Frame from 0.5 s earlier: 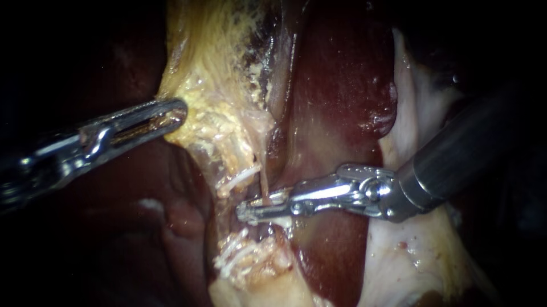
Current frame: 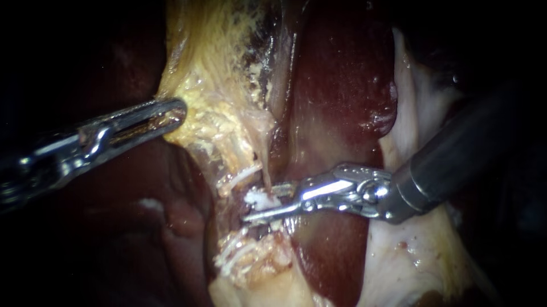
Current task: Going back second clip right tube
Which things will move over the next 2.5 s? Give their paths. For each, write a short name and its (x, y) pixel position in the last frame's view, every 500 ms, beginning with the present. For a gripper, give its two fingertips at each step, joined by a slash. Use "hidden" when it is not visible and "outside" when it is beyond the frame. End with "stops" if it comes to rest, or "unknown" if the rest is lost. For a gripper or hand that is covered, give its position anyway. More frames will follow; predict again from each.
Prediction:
white surgical clip: (263, 201) (265, 201) (266, 203) (267, 205) (269, 206) (279, 209)
yellowish gallbladder with ducts: (229, 96) (229, 96) (229, 96) (229, 96) (233, 96) (252, 96)
left gripper: (184, 105)/(185, 115) (183, 105)/(185, 115) (183, 105)/(184, 115) (182, 105)/(184, 115) (190, 104)/(192, 115) (228, 101)/(231, 113)
right gripper: (251, 189)/(244, 219) (258, 185)/(252, 214) (269, 179)/(265, 215) (316, 147)/(319, 199) (329, 135)/(333, 190) (323, 143)/(328, 200)

